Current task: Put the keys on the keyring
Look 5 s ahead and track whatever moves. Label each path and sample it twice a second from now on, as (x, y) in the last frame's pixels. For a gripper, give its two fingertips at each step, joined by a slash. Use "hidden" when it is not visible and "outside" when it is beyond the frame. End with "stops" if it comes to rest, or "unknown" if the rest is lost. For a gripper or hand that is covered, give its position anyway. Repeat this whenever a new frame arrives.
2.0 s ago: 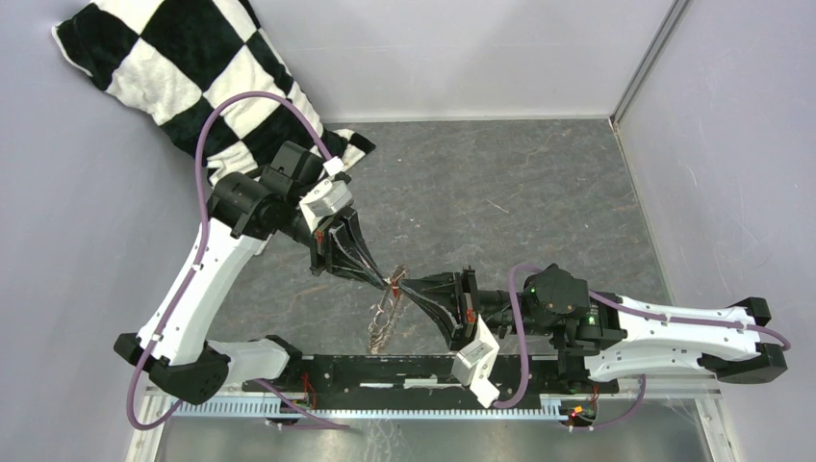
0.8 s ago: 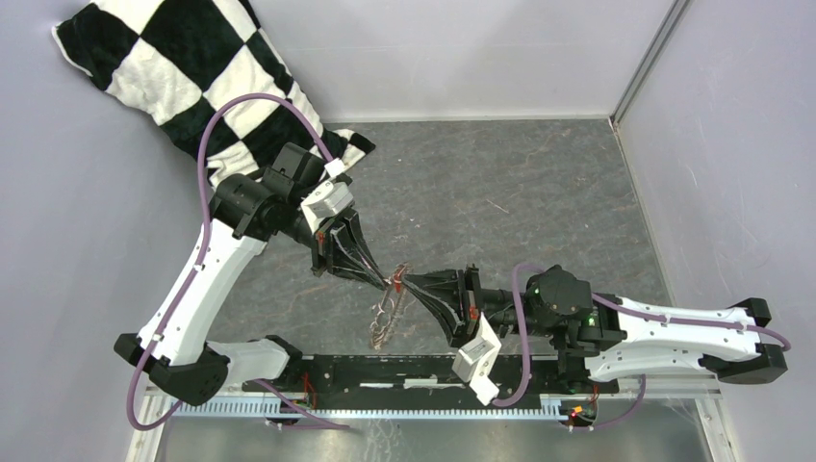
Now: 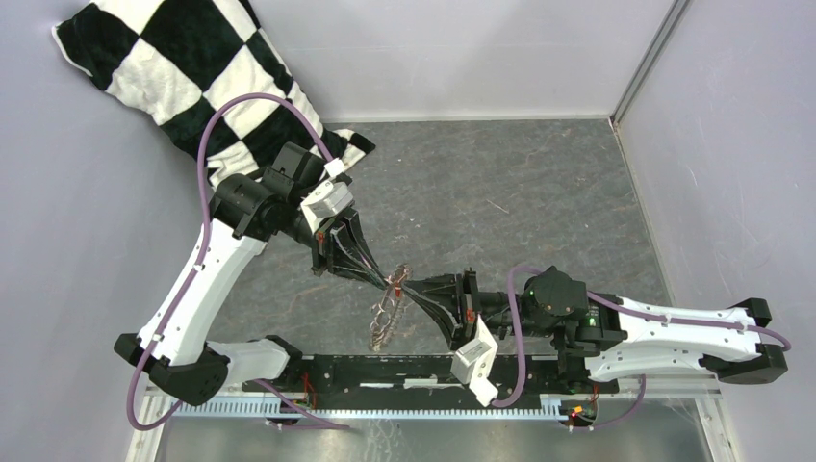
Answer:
robot's left gripper: (387, 286)/(387, 286) (387, 286)/(387, 286) (386, 287)/(386, 287) (385, 288)/(385, 288) (385, 288)/(385, 288) (385, 287)/(385, 287) (385, 288)/(385, 288) (385, 288)/(385, 288) (385, 292)/(385, 292) (390, 294)/(390, 294) (401, 256)/(380, 301)
robot's right gripper: (399, 286)/(399, 286) (399, 285)/(399, 285) (399, 285)/(399, 285) (398, 289)/(398, 289) (398, 289)/(398, 289) (397, 288)/(397, 288) (396, 286)/(396, 286) (396, 286)/(396, 286) (389, 285)/(389, 285) stops

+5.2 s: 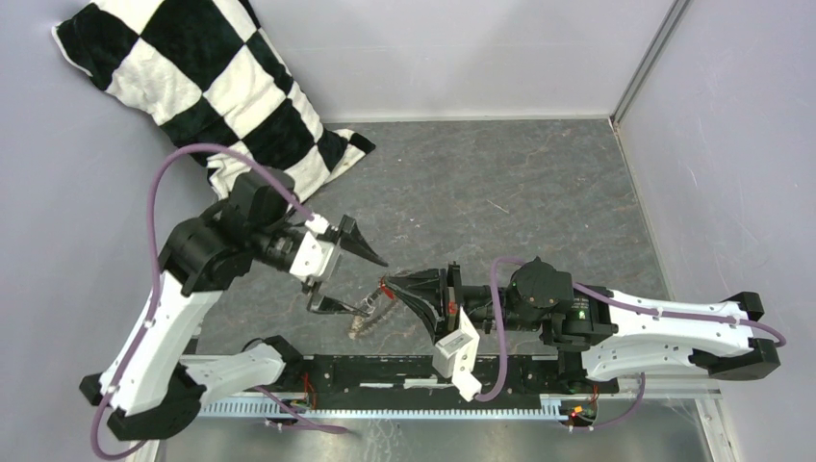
large metal keyring disc: (381, 304) (391, 296) (390, 291) (389, 285) (377, 282) (382, 284) (373, 285) stops
key with red tag: (386, 290) (386, 290) (378, 280) (378, 277) (376, 277) (379, 279) (376, 280) (370, 278) (371, 276) (372, 274) (375, 271)
robot's left gripper: (387, 268)/(370, 314) (387, 254)/(382, 296) (367, 229)/(371, 265) (368, 242)/(372, 264) (372, 252)/(374, 280) (374, 246)/(377, 267) (376, 256)/(377, 270) (369, 250)/(372, 264) (365, 253)/(366, 260) (371, 257)/(372, 265) (373, 261)/(374, 272)
robot's right gripper: (383, 281)/(383, 281) (390, 275)/(390, 275) (385, 267)/(385, 267) (385, 261)/(385, 261) (383, 261)/(383, 261) (381, 263)/(381, 263) (374, 265)/(374, 265) (373, 263)/(373, 263) (375, 261)/(375, 261) stops

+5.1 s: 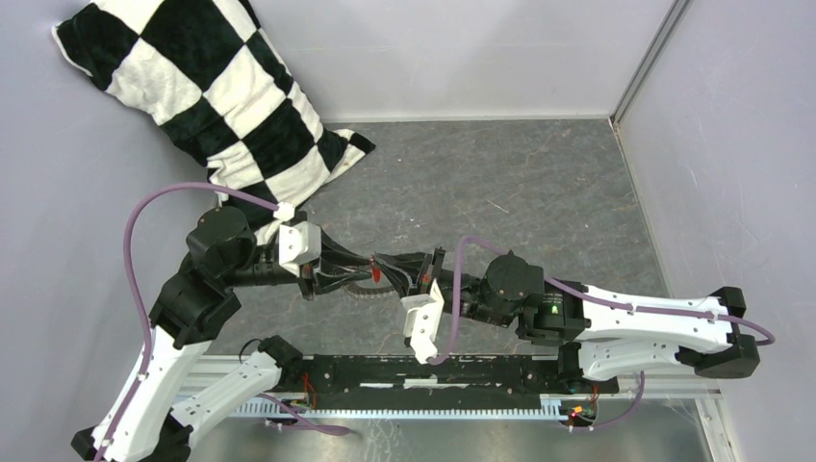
large metal keyring disc: (375, 280) (375, 278) (376, 274) (376, 272) (374, 273) (371, 271) (367, 273) (378, 274) (385, 255) (383, 277) (376, 306)
key with red tag: (375, 271) (373, 268) (372, 265) (372, 264) (373, 266) (373, 267) (372, 270) (363, 265) (373, 255) (369, 268) (365, 288)
robot's left gripper: (373, 262)/(374, 272) (371, 256)/(372, 259) (370, 262)/(370, 262) (368, 255)/(369, 260) (369, 257)/(370, 265) (369, 256)/(369, 259) (368, 262)/(368, 262) (361, 267)/(361, 267) (357, 262)/(357, 262) (359, 244)/(365, 290) (364, 236)/(365, 283)

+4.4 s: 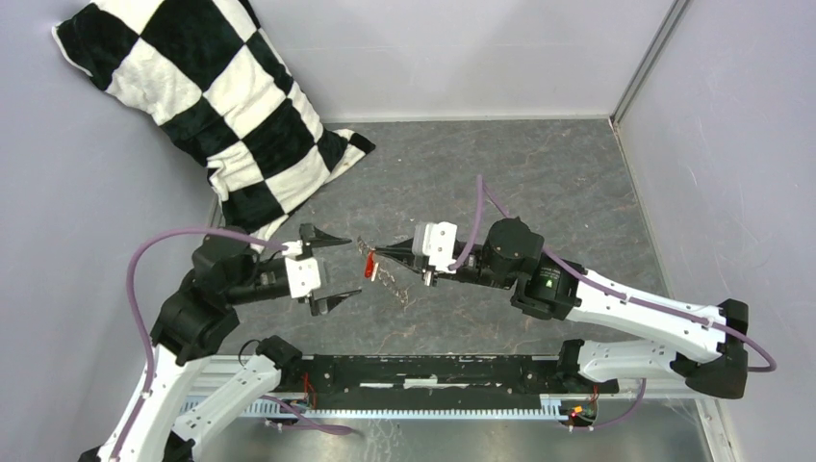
large metal keyring disc: (384, 272) (377, 300) (375, 305) (377, 299) (375, 302) (374, 308) (378, 298) (378, 286) stops
key with red tag: (370, 264) (366, 284) (369, 291) (371, 293) (371, 297) (371, 300) (372, 296) (371, 283) (370, 278) stops
robot's left gripper: (353, 242)/(362, 287) (364, 237)/(366, 283) (374, 247)/(370, 291) (378, 260)/(373, 293) (376, 268)/(371, 299) (377, 273)/(373, 295) (376, 280)/(374, 291) (372, 267)/(371, 278) (368, 264)/(367, 275) (373, 240)/(369, 290) (381, 249)/(375, 285)
robot's right gripper: (375, 247)/(375, 247) (373, 267)/(373, 267) (373, 274)/(373, 274) (373, 275)/(373, 275) (373, 277)/(373, 277) (373, 281)/(373, 281) (373, 278)/(373, 278) (373, 259)/(373, 259) (368, 255)/(368, 255) (371, 260)/(371, 260) (377, 265)/(377, 265)

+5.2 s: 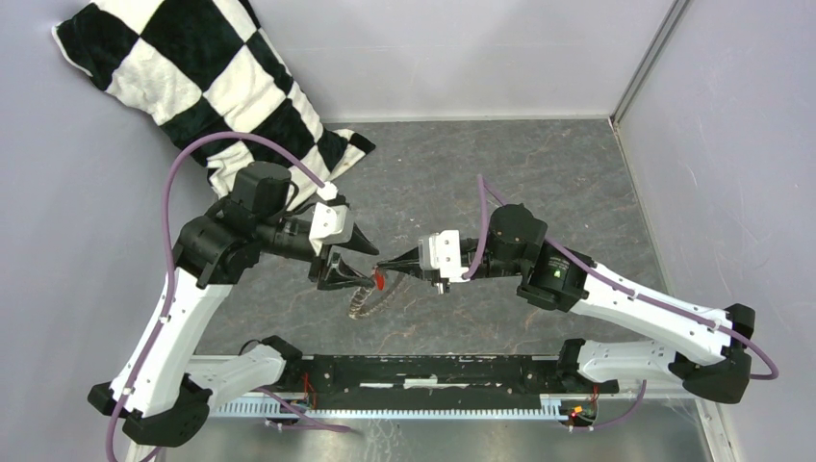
large metal keyring disc: (379, 290) (377, 290) (375, 285) (371, 282) (369, 279) (368, 275) (370, 281) (386, 300) stops
robot's left gripper: (379, 254)/(375, 283) (377, 264)/(376, 278) (371, 266)/(370, 277) (368, 265)/(367, 276) (368, 263)/(366, 274) (365, 257)/(364, 267) (365, 257)/(363, 278) (368, 252)/(364, 294) (362, 231)/(371, 269) (342, 222)/(358, 242) (344, 231)/(358, 250)
robot's right gripper: (378, 264)/(378, 264) (376, 268)/(376, 268) (371, 264)/(371, 264) (370, 254)/(370, 254) (370, 249)/(370, 249) (366, 239)/(366, 239) (372, 240)/(372, 240) (379, 234)/(379, 234) (398, 265)/(416, 230) (414, 285)/(433, 262) (409, 292)/(421, 277)

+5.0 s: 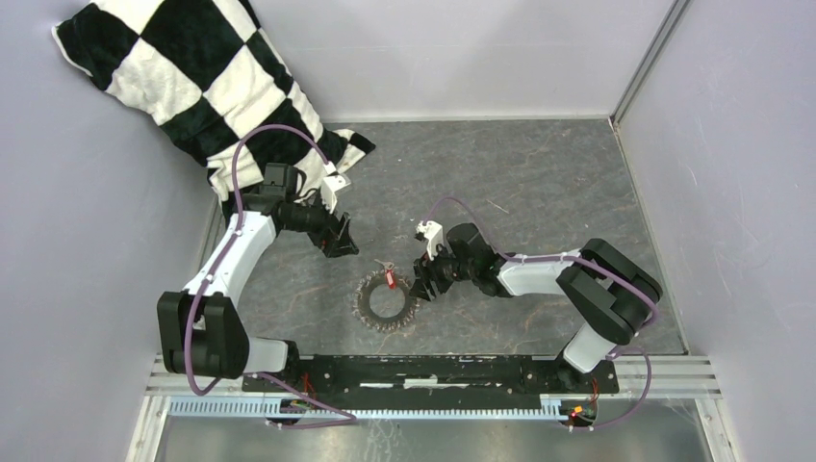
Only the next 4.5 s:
large metal keyring disc: (386, 300) (385, 300) (389, 282) (391, 266) (384, 275) (380, 281) (390, 248) (400, 215) (393, 175) (385, 156)
key with red tag: (389, 277) (389, 274) (384, 255) (379, 240) hidden hidden hidden (372, 253) (369, 224) (359, 206)
robot's left gripper: (344, 231)/(358, 250) (343, 227)/(357, 246) (351, 249)/(360, 270) (357, 255)/(363, 279) (357, 229)/(358, 262) (384, 226)/(374, 266) (385, 266)/(384, 267) (391, 225)/(391, 226) (387, 165)/(387, 166) (381, 160)/(381, 161)
robot's right gripper: (409, 293)/(420, 279) (418, 292)/(418, 292) (399, 252)/(399, 252) (395, 247)/(395, 247) (389, 249)/(389, 249) (384, 262)/(384, 262) (381, 246)/(381, 244) (433, 167)/(463, 123) (437, 213)/(460, 171) (422, 212)/(429, 162)

